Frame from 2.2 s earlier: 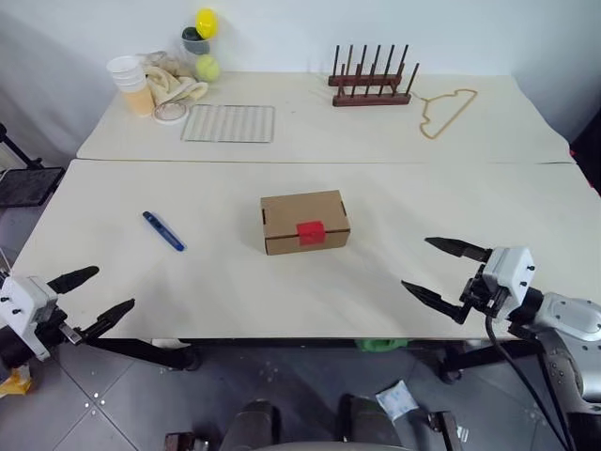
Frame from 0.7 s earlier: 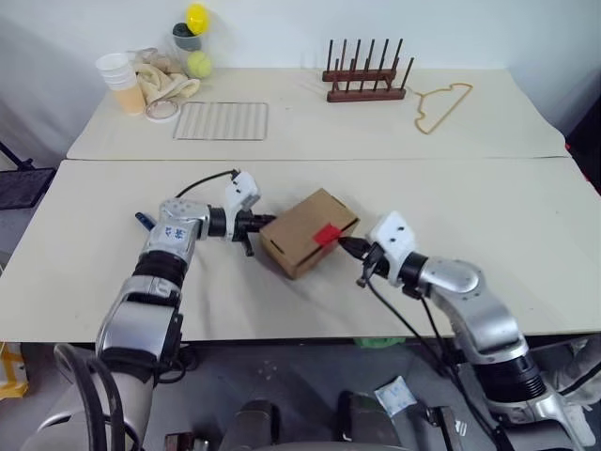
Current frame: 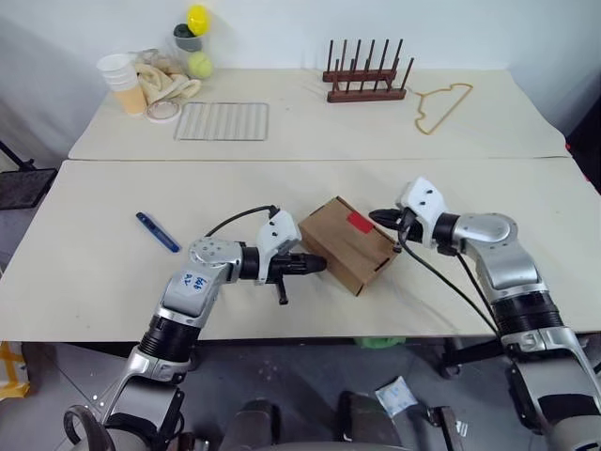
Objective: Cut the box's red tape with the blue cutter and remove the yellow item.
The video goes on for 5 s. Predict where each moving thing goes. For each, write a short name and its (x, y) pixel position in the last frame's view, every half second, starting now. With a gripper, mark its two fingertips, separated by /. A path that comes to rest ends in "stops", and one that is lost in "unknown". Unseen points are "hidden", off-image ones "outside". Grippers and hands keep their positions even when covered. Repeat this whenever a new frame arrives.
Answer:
cardboard box with red tape: (347, 244) (346, 244) (345, 245) (358, 246) (359, 246) (361, 246) (359, 246) (357, 246) (357, 246) (361, 247) (366, 248)
blue cutter: (157, 232) (156, 233) (155, 234) (168, 228) hidden hidden hidden (193, 240) (272, 280) (335, 309) (348, 312)
left gripper: (326, 262)/(326, 266) (252, 249)/(259, 256) (56, 254)/(98, 270) (62, 277)/(116, 278) (114, 257)/(153, 255) (166, 238)/(191, 232) (173, 238)/(182, 234) (189, 247)/(194, 249) (258, 280)/(259, 290) (318, 302)/(318, 313) (330, 306)/(330, 315)
right gripper: (370, 213)/(369, 216) (387, 210)/(385, 223) (395, 206)/(386, 260) (388, 216)/(381, 276) (385, 225)/(378, 284) (381, 233)/(376, 291) (380, 228)/(370, 286) (388, 229)/(377, 286) (408, 262)/(401, 319) (394, 306)/(393, 334) (373, 313)/(373, 318)

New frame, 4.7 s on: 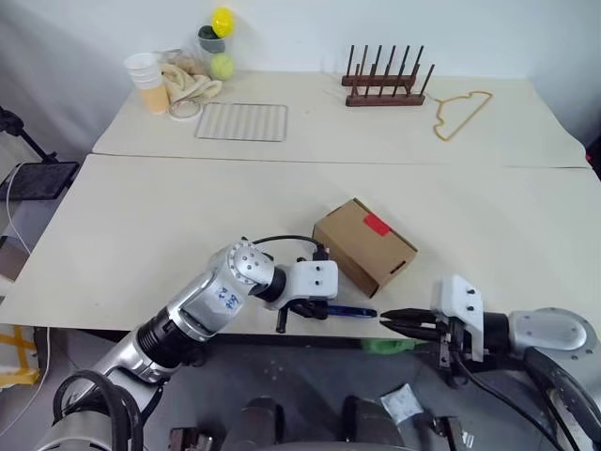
blue cutter: (344, 311) (351, 312) (351, 312) (339, 314) (334, 314) (346, 310) (353, 307) (355, 307) (355, 306) (353, 302) (362, 304)
left gripper: (327, 304)/(327, 315) (332, 306)/(332, 316) (332, 306)/(332, 316) (320, 307)/(320, 316) (316, 305)/(314, 316) (330, 300)/(327, 313) (335, 298)/(332, 311) (337, 296)/(333, 310) (336, 296)/(333, 309) (337, 288)/(332, 312) (276, 293)/(272, 328)
right gripper: (380, 315)/(379, 322) (368, 311)/(368, 315) (343, 309)/(343, 313) (359, 292)/(356, 306) (372, 283)/(364, 302) (346, 298)/(344, 309) (335, 304)/(335, 312) (336, 303)/(335, 310) (335, 305)/(335, 312) (339, 302)/(337, 308) (367, 307)/(364, 316)

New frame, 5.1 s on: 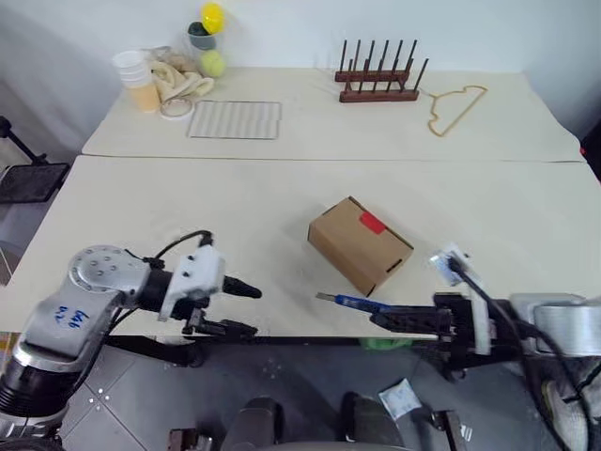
blue cutter: (364, 304) (390, 267) (408, 222) (402, 195) (398, 206) (397, 213) (392, 207) (390, 217) (406, 227) (427, 246) (477, 213)
left gripper: (261, 295)/(257, 332) (288, 263)/(287, 282) (333, 237)/(332, 247) (359, 222)/(359, 226) (358, 224)/(358, 228) (357, 225)/(357, 229) (356, 225)/(356, 230) (355, 226)/(355, 231) (354, 227)/(354, 232) (352, 226)/(352, 231) (335, 211)/(335, 216)
right gripper: (374, 309)/(370, 319) (398, 272)/(395, 281) (412, 227)/(408, 235) (402, 199)/(398, 208) (400, 209)/(396, 216) (399, 216)/(395, 223) (394, 210)/(391, 218) (393, 220)/(390, 227) (408, 230)/(404, 239) (431, 249)/(427, 257) (480, 218)/(476, 226)

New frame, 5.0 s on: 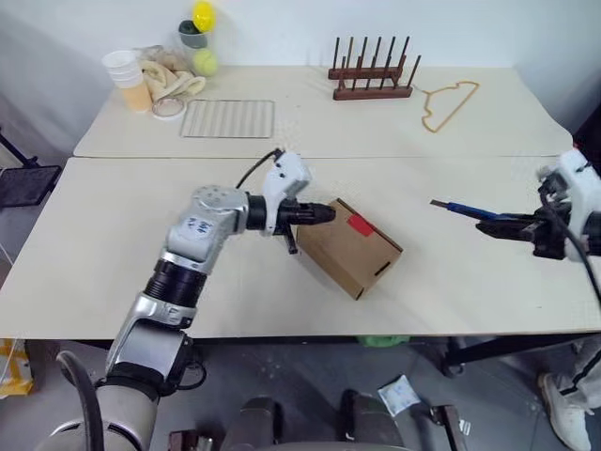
cardboard box with red tape: (350, 247) (349, 247) (349, 247) (345, 253) (332, 265) (327, 267) (328, 267) (328, 267) (328, 267) (329, 267) (335, 267)
blue cutter: (477, 213) (472, 231) (473, 240) hidden (472, 240) (472, 240) hidden (472, 240) stops
left gripper: (335, 211)/(335, 216) (288, 225)/(288, 230) (278, 259)/(278, 264) (296, 267)/(296, 271) (287, 264)/(287, 269) (283, 267)/(283, 271) (278, 233)/(278, 238) (325, 249)/(325, 254) stops
right gripper: (480, 218)/(476, 226) (487, 224)/(472, 239) (459, 223)/(441, 242) (382, 243)/(382, 247) (364, 264)/(364, 271) (359, 275)/(359, 281) (399, 244)/(386, 258) (375, 249)/(354, 263) (377, 247)/(354, 263) (375, 242)/(354, 262) (388, 243)/(367, 270)

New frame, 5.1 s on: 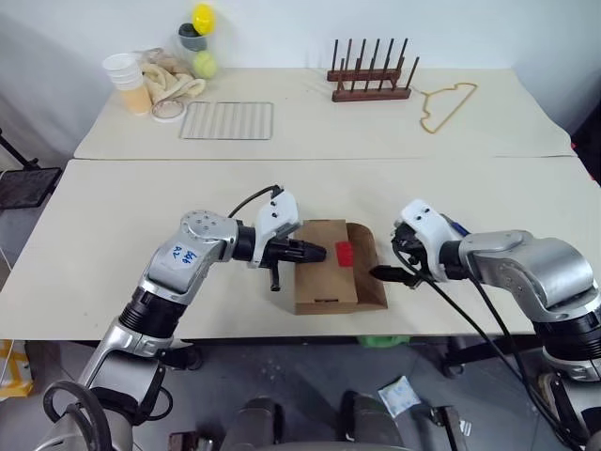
cardboard box with red tape: (336, 267) (336, 267) (336, 267) (336, 267) (337, 266) (346, 262) (381, 249) (399, 239) (395, 240) (391, 244) (390, 252)
left gripper: (326, 251)/(326, 256) (327, 251)/(327, 256) (325, 251)/(325, 256) (325, 251)/(325, 256) (325, 251)/(325, 255) (330, 249)/(330, 254) (350, 244)/(350, 249) (361, 243)/(361, 248) (349, 250)/(349, 254) (331, 253)/(331, 258) (330, 244)/(330, 249)
right gripper: (391, 243)/(369, 272) (394, 248)/(371, 272) (386, 245)/(372, 255) (360, 263)/(357, 265) (356, 262)/(354, 266) (363, 258)/(362, 262) (400, 239)/(399, 243) (416, 222)/(416, 226) (412, 220)/(412, 224) stops

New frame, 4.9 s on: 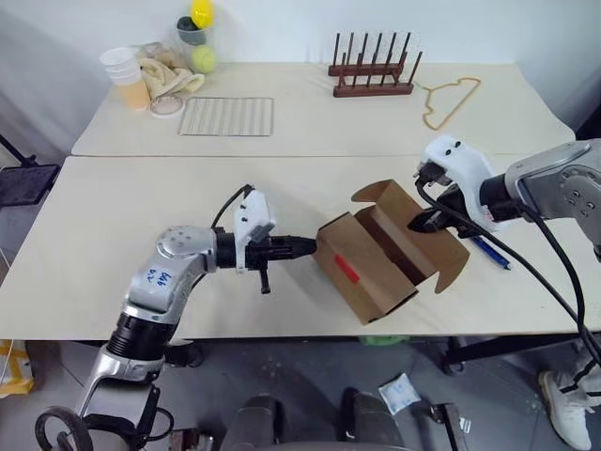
cardboard box with red tape: (390, 252) (393, 251) (390, 257) (393, 260) (399, 260) (400, 256) (402, 256) (400, 258) (394, 265) (388, 268) (388, 269)
yellow plush toy: hidden hidden (358, 283) (355, 282) hidden hidden hidden hidden (359, 284) (354, 292) (352, 299)
left gripper: (316, 243)/(316, 248) (383, 246)/(383, 251) (360, 266)/(360, 272) (333, 275)/(333, 280) (328, 267)/(328, 272) (362, 242)/(362, 247) (372, 242)/(371, 248) (347, 255)/(346, 261) (322, 262)/(322, 272) (294, 259)/(299, 278) (260, 243)/(270, 274)
right gripper: (408, 225)/(408, 228) (413, 223)/(413, 226) (417, 223)/(417, 226) (421, 228)/(421, 232) (422, 235)/(422, 239) (422, 231)/(424, 237) (424, 229)/(426, 235) (428, 231)/(430, 236) (431, 228)/(430, 239) (425, 212)/(415, 241) (438, 189)/(408, 234)

